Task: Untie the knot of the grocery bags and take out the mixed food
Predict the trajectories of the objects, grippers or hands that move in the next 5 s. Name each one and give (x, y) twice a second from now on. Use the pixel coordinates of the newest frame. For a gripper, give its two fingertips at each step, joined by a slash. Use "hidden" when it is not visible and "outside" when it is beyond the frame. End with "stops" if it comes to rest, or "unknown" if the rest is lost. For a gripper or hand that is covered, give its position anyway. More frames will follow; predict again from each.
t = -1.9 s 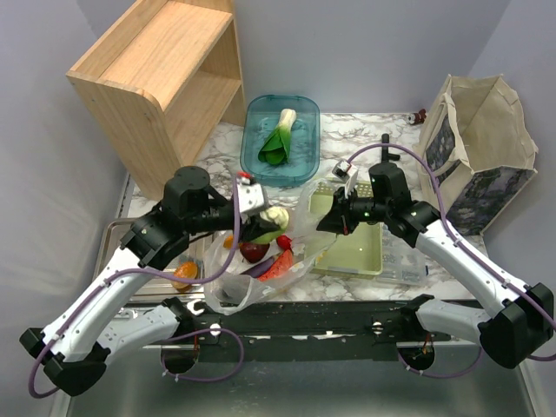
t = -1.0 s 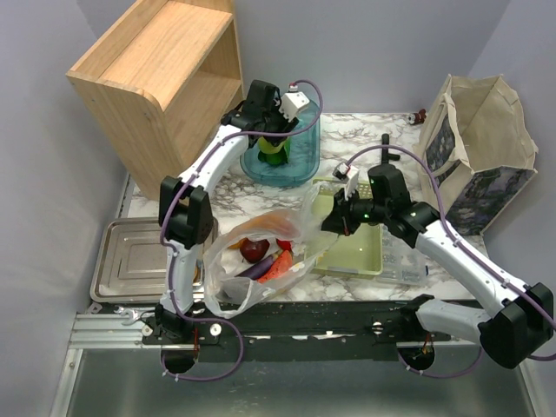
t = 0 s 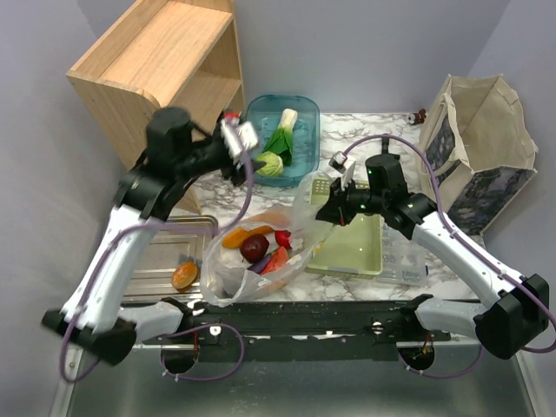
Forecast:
dark red apple: (255, 248) (256, 247) hidden hidden hidden (271, 230) (303, 253) hidden hidden hidden hidden
watermelon slice: (275, 262) (276, 262) (275, 262) (275, 261) (275, 260) (275, 259) (268, 273) (265, 275) (265, 275) (265, 274) (270, 260)
robot's left gripper: (256, 134)/(268, 162) (255, 284)/(253, 290) (259, 243)/(259, 255) (257, 232)/(258, 258) (256, 233)/(254, 256) (274, 221)/(273, 251) (308, 234)/(304, 267) (343, 238)/(337, 263) (340, 234)/(332, 259) (339, 223)/(335, 258) (261, 247)/(261, 258)
robot's right gripper: (316, 215)/(316, 215) (308, 213)/(309, 212) (308, 213)/(309, 212) (309, 215)/(309, 214) (310, 215)/(311, 214) (311, 216)/(311, 216) (303, 208)/(304, 208) (298, 205)/(298, 205) stops

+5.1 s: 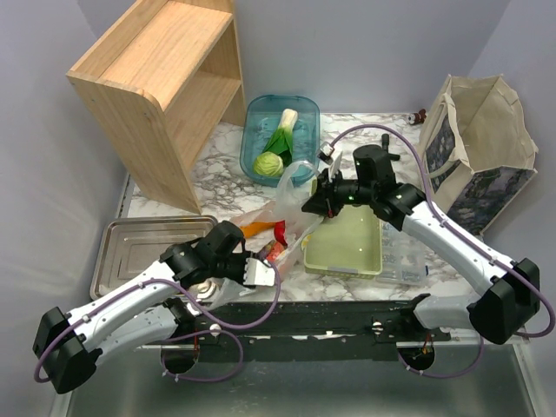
translucent plastic grocery bag: (265, 243) (269, 245) (271, 246) (274, 245) (271, 246) (273, 245) (276, 242) (272, 242) (267, 242) stops
red bell pepper: (281, 232) (284, 237) (294, 242) hidden (284, 237) (288, 239) hidden (293, 236) (285, 211) (287, 141) (294, 151)
robot's left gripper: (250, 268)/(248, 280) (271, 239)/(268, 260) (288, 226)/(283, 253) (288, 232)/(284, 245) (274, 247)/(273, 251) (285, 232)/(277, 258) (295, 217)/(288, 239) (284, 222)/(278, 243) (280, 217)/(277, 242) (274, 123)/(285, 138) (282, 140)/(299, 158)
robot's right gripper: (302, 207)/(303, 207) (311, 217)/(312, 217) (314, 215)/(314, 215) (315, 216)/(315, 215) (315, 217)/(315, 216) (316, 217)/(316, 216) (316, 217)/(316, 216) (315, 215)/(316, 214) (317, 217)/(317, 217) stops

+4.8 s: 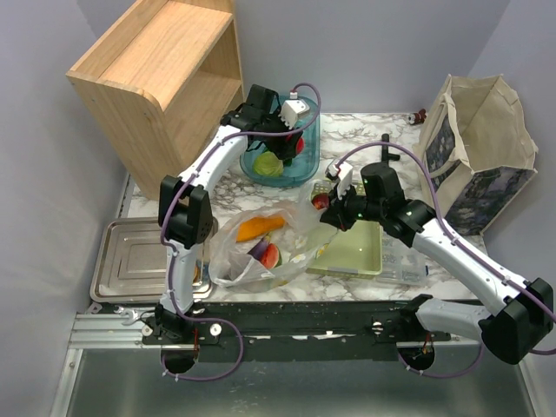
translucent plastic grocery bag: (268, 242) (268, 242) (267, 246) (265, 251) stops
red bell pepper: (294, 146) (296, 160) (297, 168) stops
purple eggplant: (257, 251) (257, 252) (257, 251) (258, 250) hidden hidden (280, 239) (288, 211) (278, 129) hidden (257, 144)
golden baguette: (261, 227) (261, 227) (261, 226) (262, 224) (263, 224) (263, 228) (261, 237) stops
robot's left gripper: (284, 142)/(294, 154) (270, 140)/(289, 162) (265, 230)/(267, 255) (236, 272)/(232, 295) (253, 247)/(256, 269) (248, 257)/(250, 271) (274, 238)/(276, 255) (278, 206)/(283, 223) (269, 128)/(279, 140) (261, 118)/(271, 125) (247, 111)/(270, 129)
robot's right gripper: (320, 217)/(321, 217) (317, 215)/(317, 214) (314, 222)/(315, 221) (316, 236)/(316, 236) (314, 236)/(314, 236) (313, 233)/(314, 233) (313, 229)/(314, 229) (316, 225)/(317, 225) (318, 224)/(318, 224) (319, 224)/(319, 224) (315, 221)/(315, 220)

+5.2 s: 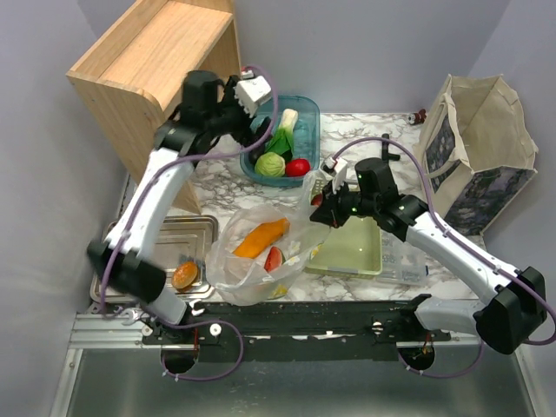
translucent plastic grocery bag: (264, 248) (259, 248) (266, 250) (274, 252) (275, 253) (271, 255) (265, 255) (263, 253) stops
watermelon slice: (274, 260) (269, 262) (274, 266) (275, 274) hidden (275, 249) (279, 255) (323, 254) (348, 256) (346, 252) (345, 248)
robot's left gripper: (252, 108)/(273, 136) (266, 249)/(264, 260) (256, 263)/(252, 293) (269, 256)/(274, 288) (270, 251)/(276, 278) (263, 260)/(264, 265) (258, 267)/(258, 274) (302, 241)/(300, 250) (327, 261)/(325, 269) (332, 230)/(331, 265) (273, 220)/(274, 240)
robot's right gripper: (311, 217)/(311, 216) (304, 216)/(304, 216) (307, 224)/(308, 223) (308, 223)/(308, 222) (310, 225)/(311, 224) (311, 226)/(312, 225) (312, 225)/(312, 225) (303, 218)/(303, 218) (296, 205)/(296, 205) (296, 205)/(296, 204) (299, 214)/(299, 214)

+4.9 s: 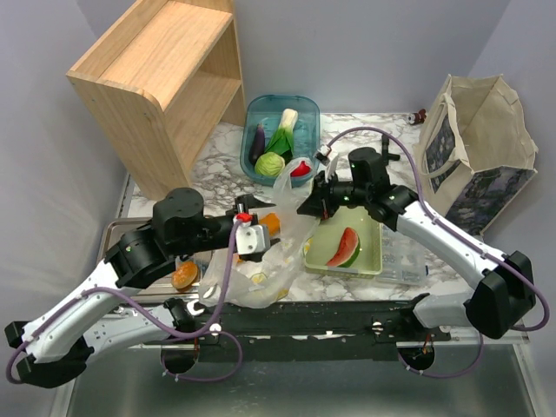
golden baguette: (259, 235) (257, 238) (258, 238) hidden hidden (275, 221) (279, 210) (269, 209) (273, 218) (275, 217) (279, 193)
robot's left gripper: (278, 209)/(282, 239) (240, 267)/(238, 280) (261, 237)/(262, 263) (251, 233)/(252, 235) (245, 249)/(245, 251) (263, 238)/(263, 242) (280, 213)/(281, 217) (266, 209)/(266, 213) (278, 225)/(277, 228) (275, 207)/(273, 228) (254, 166)/(264, 212)
robot's right gripper: (298, 210)/(298, 210) (301, 222)/(302, 222) (303, 223)/(304, 223) (305, 219)/(305, 219) (312, 208)/(313, 207) (310, 207)/(310, 207) (300, 205)/(315, 188) (311, 210)/(323, 182) (299, 222)/(300, 192) (295, 215)/(295, 212) (295, 188)/(297, 187)

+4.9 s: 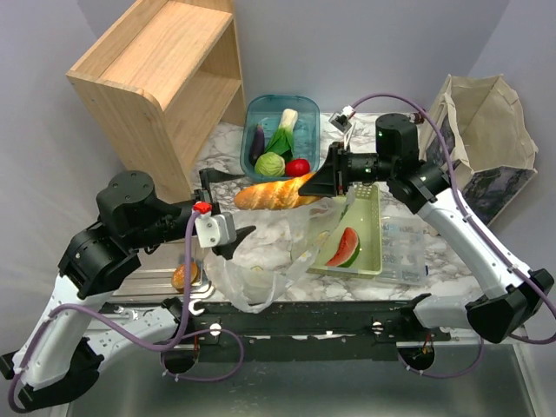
translucent plastic grocery bag: (267, 250) (267, 250) (267, 250) (267, 250) (268, 248) (268, 248) (268, 248) (262, 253) (269, 256) (279, 249) (295, 193)
golden baguette: (279, 193) hidden hidden (275, 183) hidden (161, 250) (157, 248) (153, 247) stops
robot's left gripper: (248, 176)/(258, 223) (291, 156)/(294, 194) (289, 173)/(291, 202) (265, 189)/(265, 191) (190, 250)/(190, 251) (168, 242)/(168, 244) (164, 228)/(164, 258) (210, 214)/(213, 250) (259, 230)/(260, 248) (269, 223)/(269, 223) (274, 207)/(274, 209)
robot's right gripper: (299, 190)/(301, 188) (290, 182)/(293, 183) (291, 179)/(293, 180) (290, 182)/(302, 182) (298, 186)/(309, 178) (297, 186)/(309, 175) (311, 191)/(325, 168) (312, 224)/(317, 198) (301, 240)/(302, 214) (278, 236)/(277, 205) (280, 200)/(281, 199)

